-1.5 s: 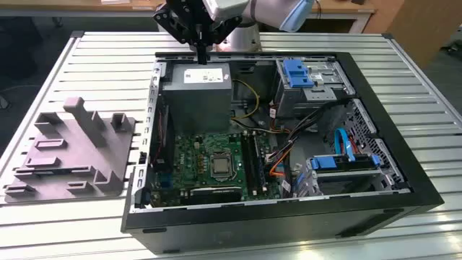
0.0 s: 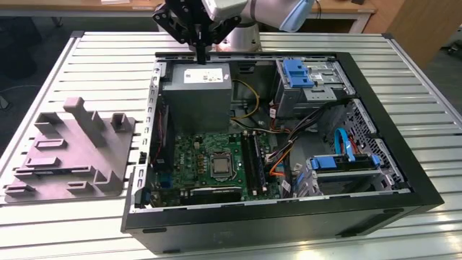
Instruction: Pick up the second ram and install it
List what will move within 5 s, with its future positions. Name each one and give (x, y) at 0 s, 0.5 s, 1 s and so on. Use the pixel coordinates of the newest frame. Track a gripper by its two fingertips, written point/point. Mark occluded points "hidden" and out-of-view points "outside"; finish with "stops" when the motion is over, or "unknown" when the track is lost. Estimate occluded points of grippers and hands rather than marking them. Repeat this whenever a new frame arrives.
gripper: (203, 67)/(203, 67) (198, 68)/(198, 68) (193, 68)/(193, 68) (187, 68)/(187, 68) (179, 68)/(179, 68) (171, 69)/(171, 69) (163, 69)/(163, 69) (154, 69)/(153, 69) (145, 70)/(145, 70) (137, 70)/(137, 70) (130, 70)/(130, 70)

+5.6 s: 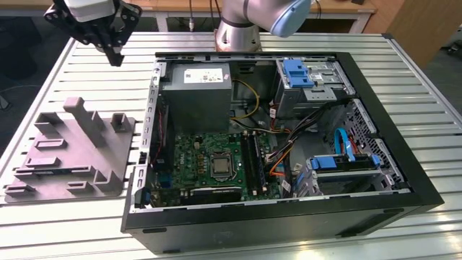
gripper: (121, 71)/(120, 71) (112, 71)/(112, 71) (104, 71)/(104, 71) (95, 72)/(95, 72) (87, 72)/(87, 72) (79, 73)/(79, 73) (74, 74)/(74, 74) (70, 76)/(69, 76) (66, 79)/(66, 79) (64, 82)/(64, 82) (62, 87)/(61, 87)

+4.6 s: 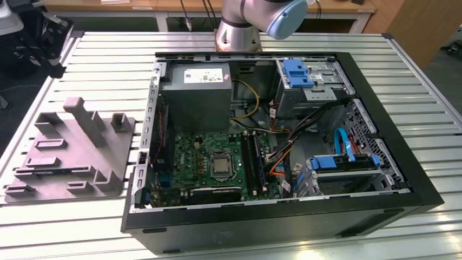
gripper: (63, 83)/(63, 83) (61, 88)/(61, 88) (59, 93)/(59, 93) (56, 99)/(56, 99) (53, 104)/(53, 104) (50, 110)/(50, 110) (47, 116)/(47, 116) (45, 122)/(45, 122) (44, 127)/(44, 127) (44, 131)/(44, 131) (42, 133)/(41, 133)

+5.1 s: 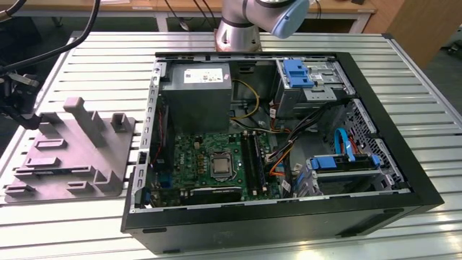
gripper: (41, 134)/(41, 134) (39, 136)/(38, 136) (36, 139)/(36, 139) stops

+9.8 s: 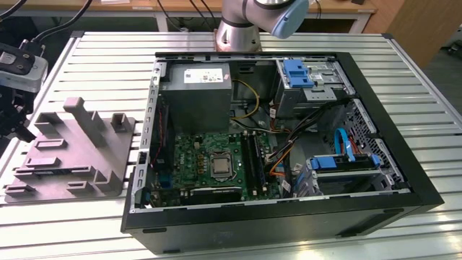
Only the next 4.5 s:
gripper: (35, 147)/(35, 147) (35, 147)/(35, 147) (35, 148)/(35, 148) (35, 149)/(35, 149) (35, 150)/(35, 150) (35, 151)/(35, 151) (36, 151)/(35, 151) (36, 152)/(36, 152) (39, 154)/(39, 154) (41, 156)/(41, 156)

